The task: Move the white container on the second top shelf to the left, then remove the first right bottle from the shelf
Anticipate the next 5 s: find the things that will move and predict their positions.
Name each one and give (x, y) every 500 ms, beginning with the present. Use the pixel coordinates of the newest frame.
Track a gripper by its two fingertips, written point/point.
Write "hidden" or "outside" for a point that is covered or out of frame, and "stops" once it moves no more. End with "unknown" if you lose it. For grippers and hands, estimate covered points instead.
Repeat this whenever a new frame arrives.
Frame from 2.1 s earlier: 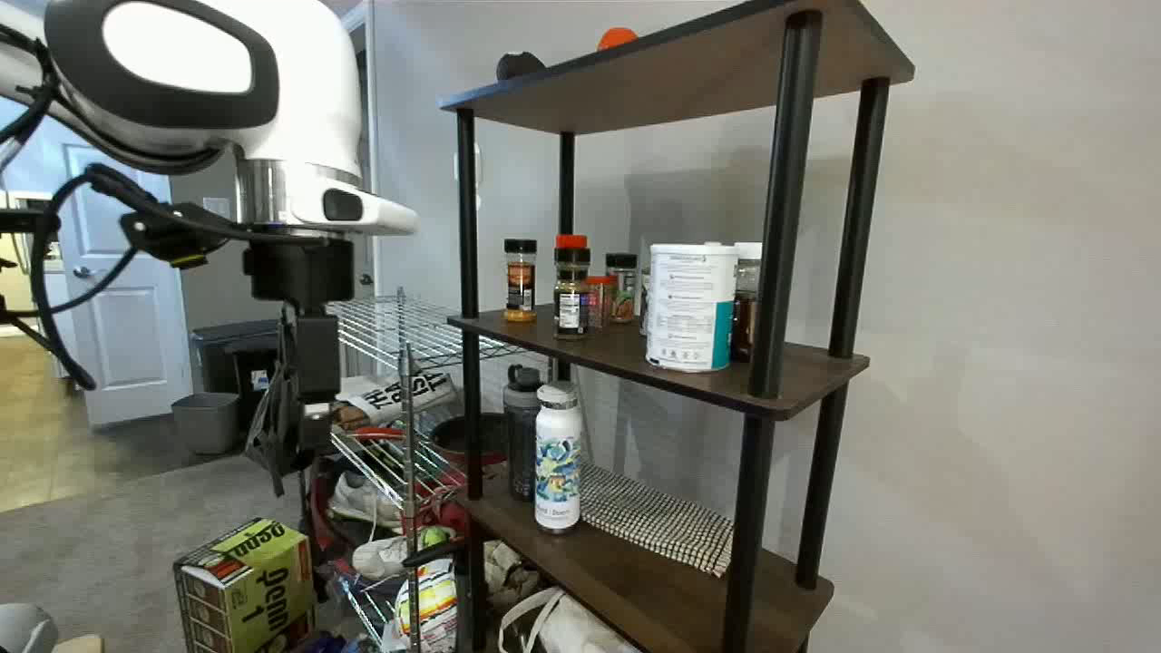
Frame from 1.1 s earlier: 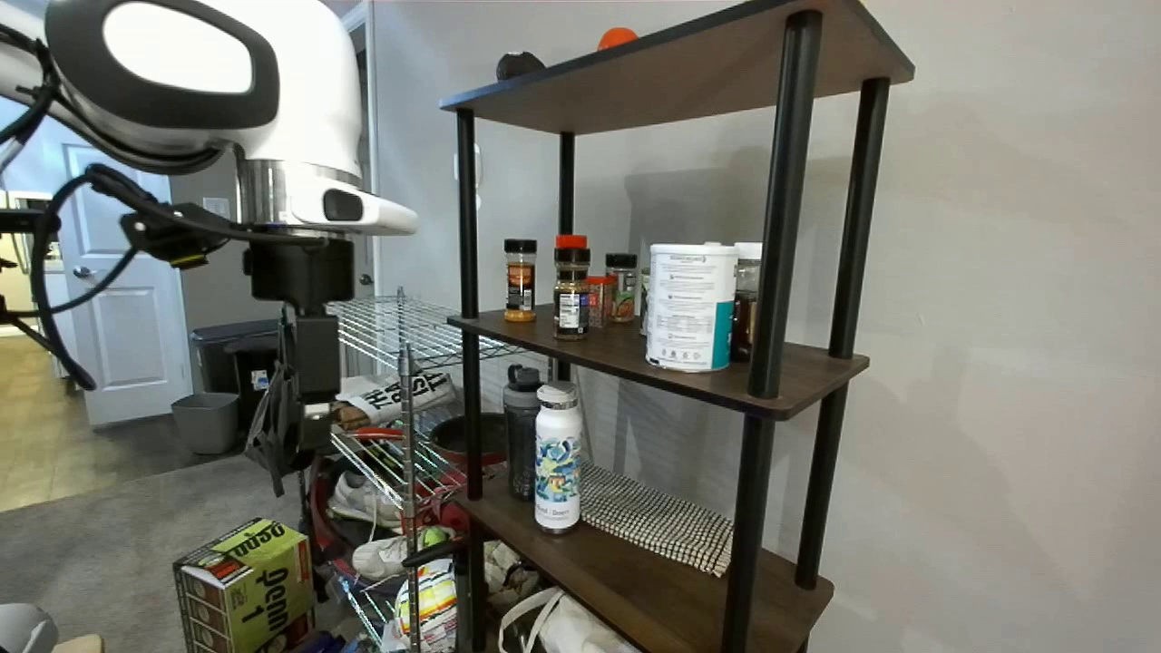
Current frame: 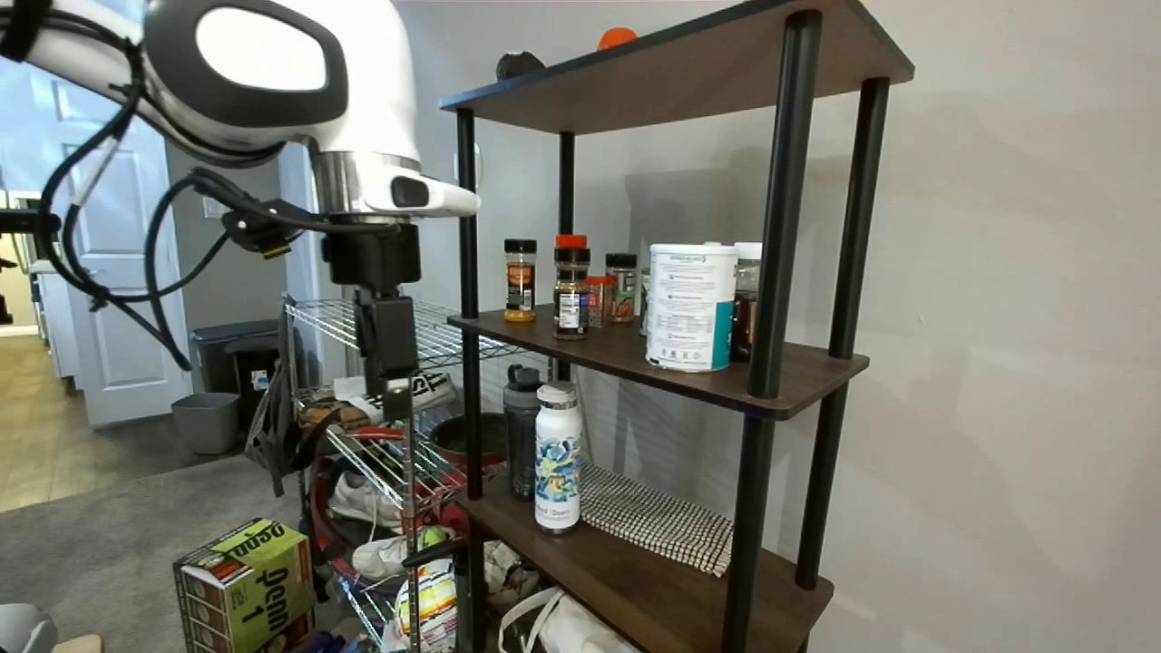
gripper: (396, 419)/(380, 397) (459, 388)/(437, 370) (464, 380)/(443, 364) (498, 352)/(473, 338) (546, 311)/(522, 298) (585, 286)/(566, 269) (612, 274)/(600, 260) (618, 258)/(608, 245) (637, 247)/(636, 229) (663, 232)/(674, 205) (681, 234)/(697, 202)

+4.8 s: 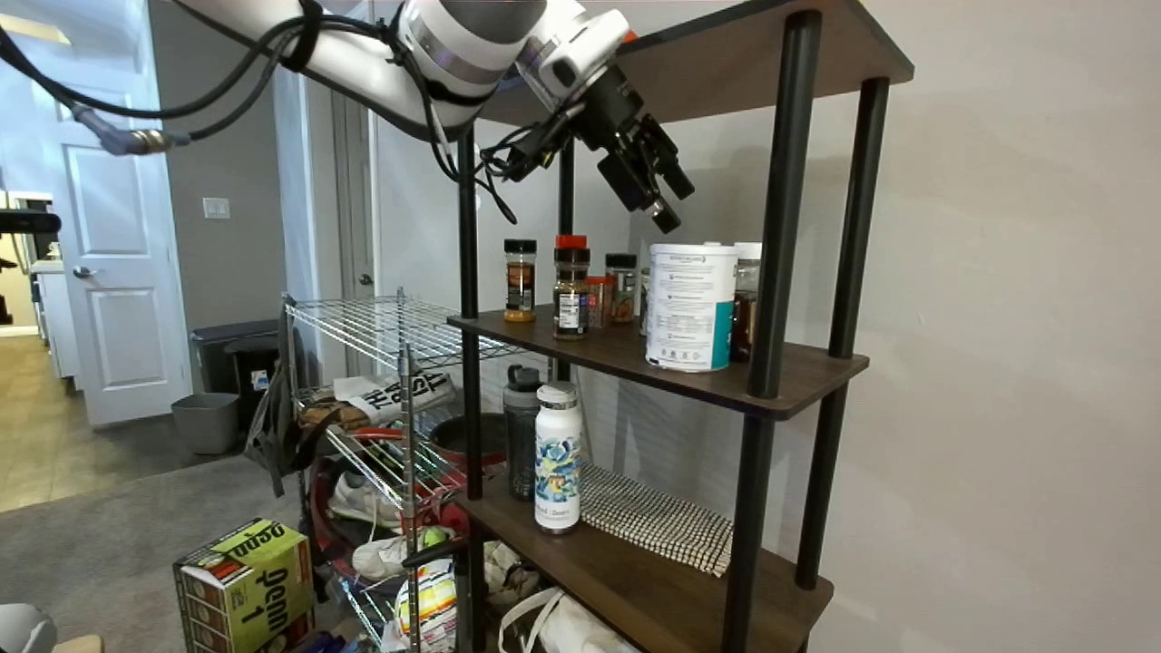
gripper: (675, 227)/(690, 196) (682, 261)/(701, 227) (683, 279)/(708, 241) (687, 281)/(720, 240) (687, 282)/(728, 238) (692, 287)/(737, 242) (692, 291)/(739, 248) (688, 292)/(740, 248) (690, 290)/(744, 244) (699, 298)/(755, 252) (694, 313)/(748, 269)

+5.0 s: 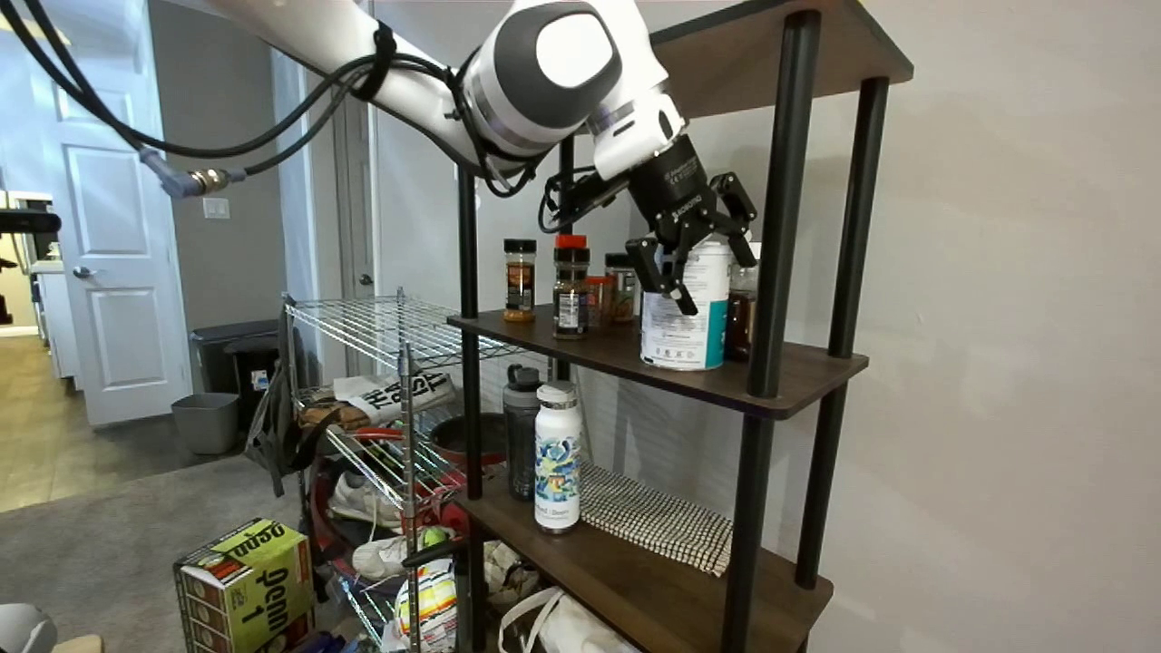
white container with teal label: (686, 305) (673, 303) (665, 302) (644, 299) (619, 297) (598, 296) (587, 294) stops
gripper: (694, 313)/(748, 269) (684, 321)/(734, 278) (679, 321)/(727, 279) (655, 318)/(701, 277) (628, 315)/(672, 275) (609, 310)/(649, 272) (600, 308)/(639, 271) (613, 309)/(654, 270) (640, 313)/(684, 271) (657, 308)/(686, 266) (666, 309)/(678, 271)

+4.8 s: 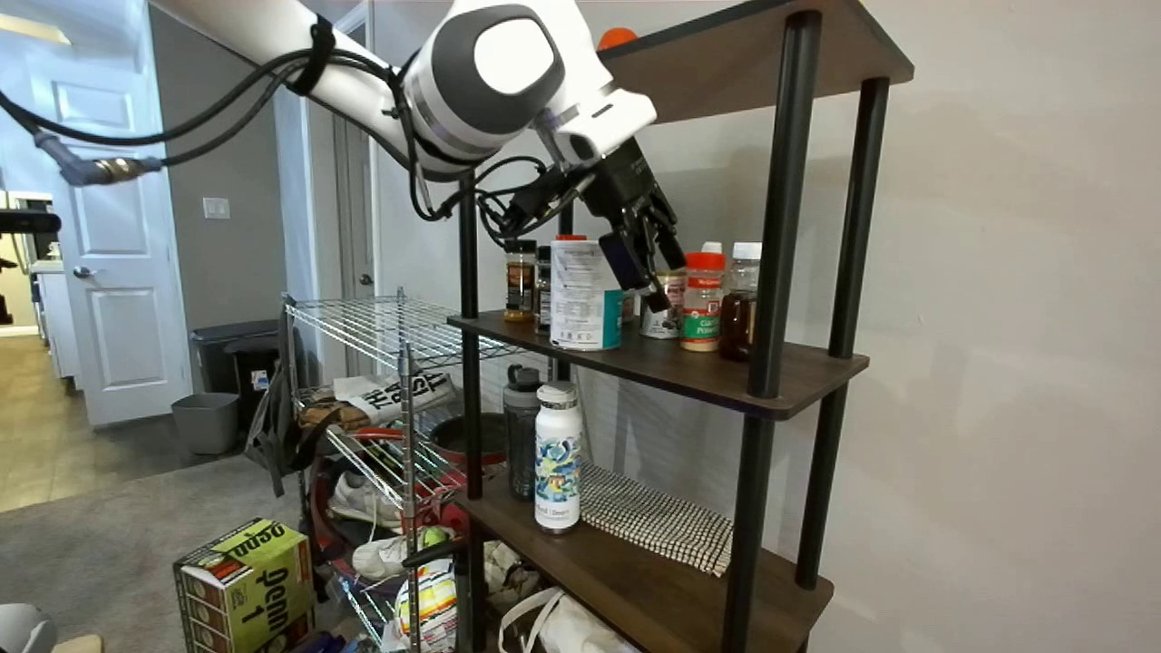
gripper: (663, 308)/(680, 270) (654, 315)/(671, 272) (625, 312)/(657, 264) (605, 302)/(650, 256) (593, 299)/(647, 257) (581, 286)/(641, 251) (579, 262)/(645, 235) (592, 239)/(660, 216) (610, 240)/(675, 223) (624, 251)/(687, 238) (631, 257)/(694, 250)

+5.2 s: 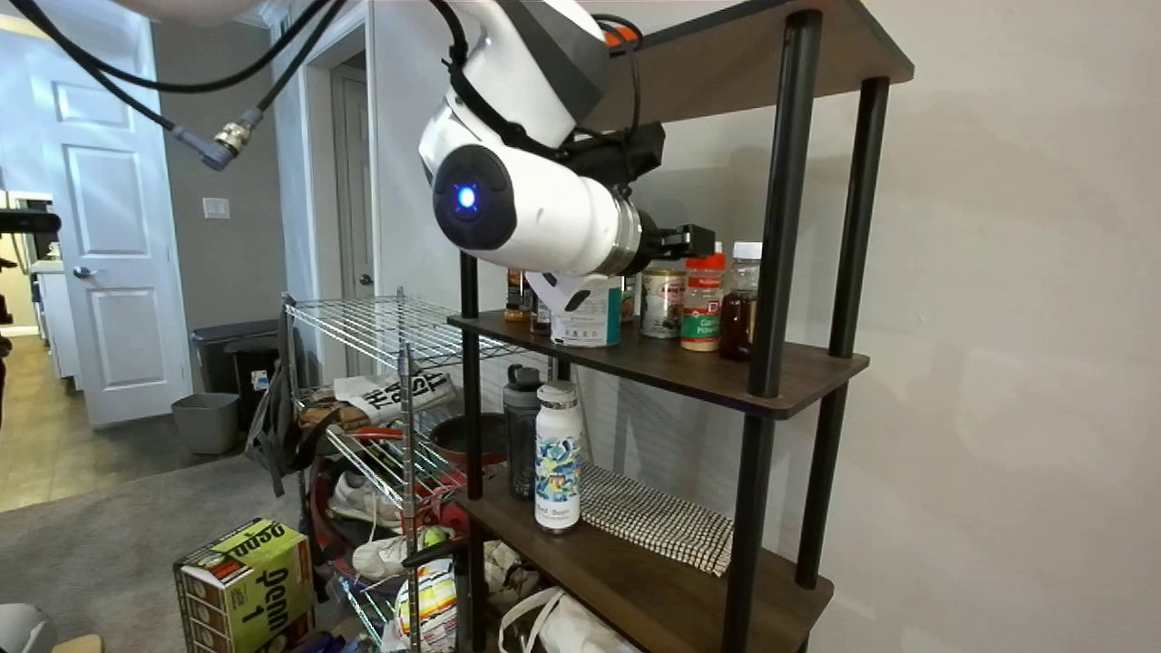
honey bottle with white cap: (744, 303) (744, 303) (744, 303) (744, 303) (744, 303) (744, 303) (744, 303) (748, 303) (765, 305) (776, 307) (774, 307)
gripper: (637, 257)/(699, 253) (655, 270)/(718, 269) (683, 268)/(752, 266) (698, 254)/(764, 252) (702, 253)/(763, 252) (706, 264)/(765, 267) (717, 267)/(778, 270) (731, 268)/(792, 271) (760, 274)/(799, 276) (765, 276)/(802, 276) (756, 277)/(793, 273)

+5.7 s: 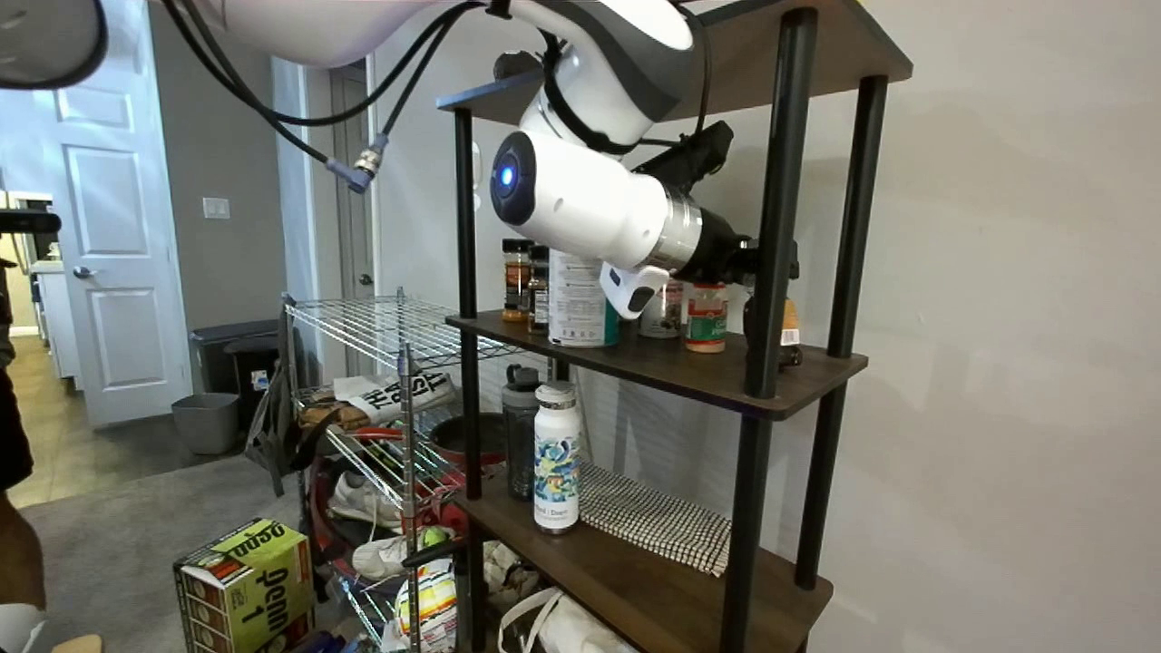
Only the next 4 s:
honey bottle with white cap: (771, 307) (741, 297) (711, 288) (684, 279) (666, 270) (662, 258) (650, 266) (635, 279) (622, 290)
gripper: (755, 279)/(792, 272) (718, 283)/(755, 270) (692, 279)/(729, 262) (658, 256)/(691, 233) (635, 254)/(666, 228) (629, 236)/(662, 213) (617, 243)/(652, 228) (601, 259)/(634, 247) (596, 264)/(629, 253)

